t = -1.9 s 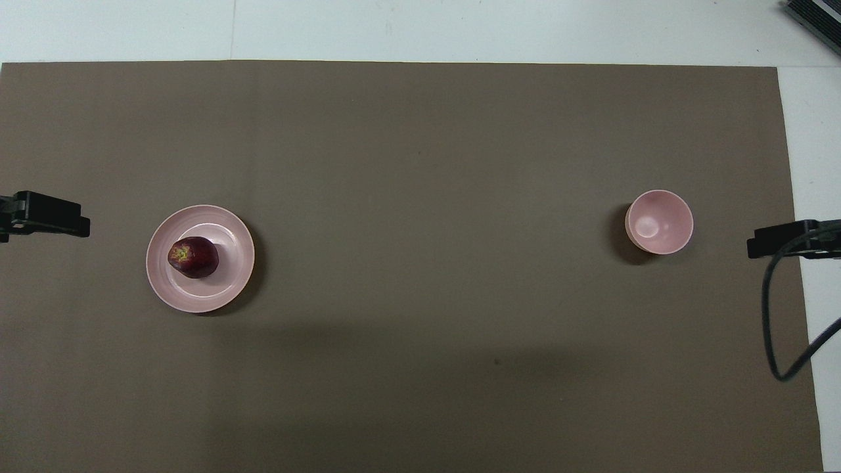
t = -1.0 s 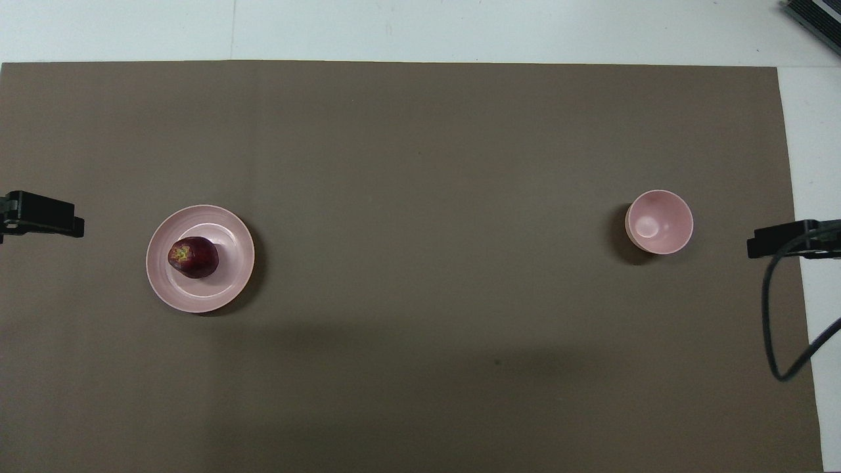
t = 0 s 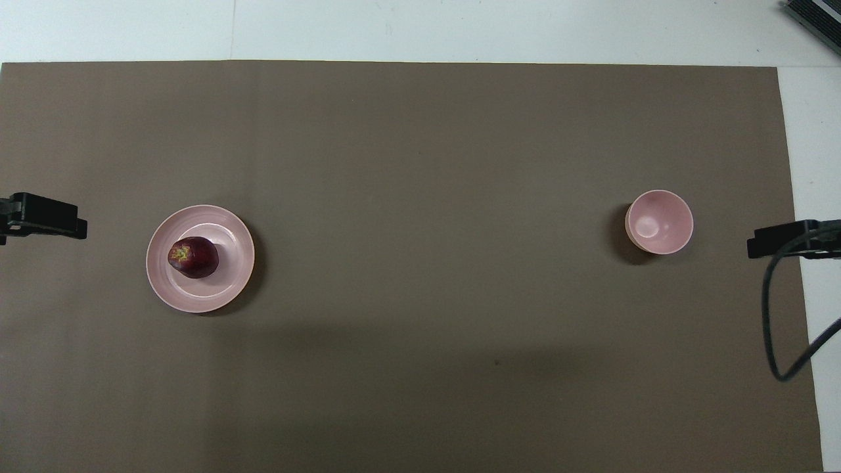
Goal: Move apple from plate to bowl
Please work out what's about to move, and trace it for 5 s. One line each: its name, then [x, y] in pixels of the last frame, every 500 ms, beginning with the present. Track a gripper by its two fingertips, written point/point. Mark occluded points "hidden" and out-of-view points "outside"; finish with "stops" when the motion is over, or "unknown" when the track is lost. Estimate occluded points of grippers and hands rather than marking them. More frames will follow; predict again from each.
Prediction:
dark red apple: [193, 258] [193, 258] [193, 258] [193, 258] [193, 258] [193, 258] [193, 258] [192, 259] [191, 261] [190, 261] [202, 237]
robot's left gripper: [78, 229]/[1, 235] [94, 242]/[20, 248] [129, 241]/[65, 247] [157, 245]/[99, 250] [190, 248]/[139, 251] [207, 250]/[158, 250] [215, 255]/[168, 255] [215, 258]/[168, 257] [210, 261]/[171, 260] [206, 262]/[166, 263] [222, 230]/[183, 244]

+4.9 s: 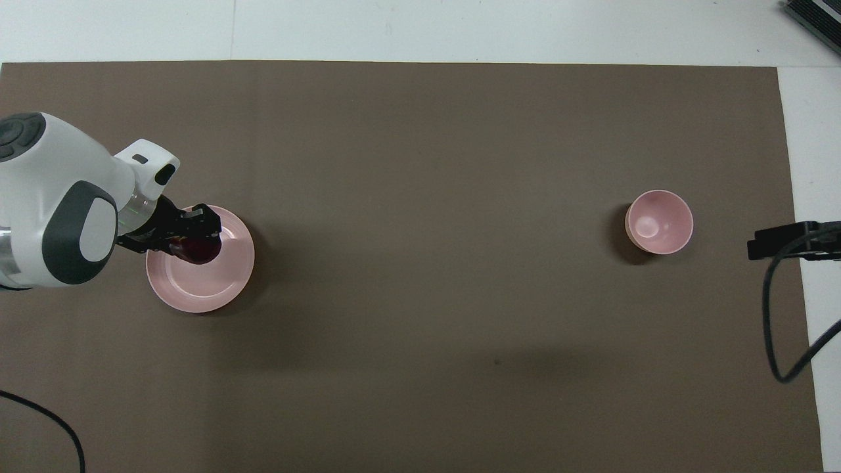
dark red apple: [196, 242] [228, 214] [277, 212] [337, 214] [386, 208] [425, 213] [442, 226] [433, 227] [468, 257] [493, 263] [504, 263]
robot's left gripper: [212, 240]/[172, 250] [243, 192]/[214, 225] [284, 192]/[262, 238] [361, 208]/[340, 258] [398, 169]/[386, 224] [444, 191]/[430, 247] [457, 198]/[444, 257] [438, 194]/[427, 254] [481, 238]/[469, 300] [503, 233]/[494, 296] [514, 232]/[508, 296]
robot's right gripper: [829, 250]/[751, 249] [812, 263]/[738, 264] [719, 273]/[665, 275] [631, 279]/[598, 270] [566, 275]/[543, 253] [524, 271]/[500, 245] [523, 268]/[498, 242] [513, 261]/[497, 225] [512, 255]/[498, 215] [508, 260]/[493, 221] [507, 270]/[492, 233]

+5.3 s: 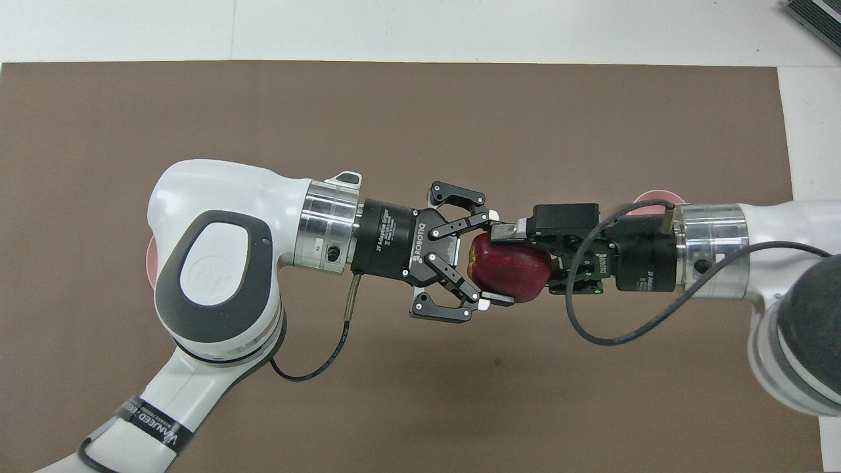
dark red apple: [510, 267] [509, 267] [512, 271] [543, 274] [607, 238] [652, 207] [664, 209] [662, 216] [660, 220] stops
robot's left gripper: [517, 233]/[511, 297] [514, 233]/[507, 299] [481, 230]/[466, 304] [409, 207]/[391, 272] [327, 182]/[301, 240] [284, 190]/[242, 235] [236, 196]/[180, 221] [184, 192]/[122, 204] [128, 204]/[59, 209] [125, 207]/[55, 212] [114, 207]/[43, 214]
robot's right gripper: [506, 271]/[491, 236] [503, 270]/[490, 238] [505, 272]/[490, 241] [545, 280]/[516, 260] [619, 235]/[581, 237] [662, 189]/[621, 203] [688, 191]/[647, 208] [684, 197]/[644, 213] [678, 205]/[640, 221] stops

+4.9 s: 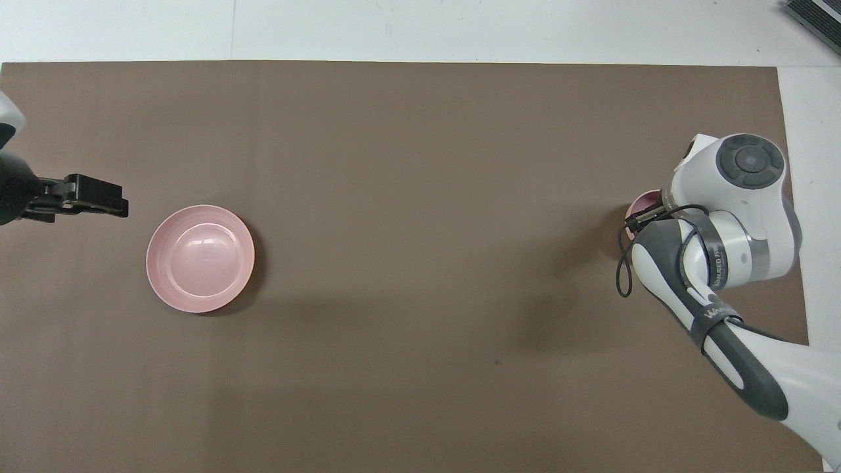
robot's left gripper: [121, 208]/[51, 213] [85, 207]/[15, 216] [75, 218]/[4, 226] [69, 217]/outside [68, 219]/outside [69, 205]/outside [55, 205]/outside [47, 207]/outside stops
robot's right gripper: [674, 210]/[637, 224] [679, 206]/[634, 222] [694, 199]/[644, 210] [739, 211]/[678, 222] [702, 253]/[638, 259] [689, 262]/[620, 267] [822, 257]/[746, 265] [812, 253]/[738, 262] [823, 249]/[749, 264] stops

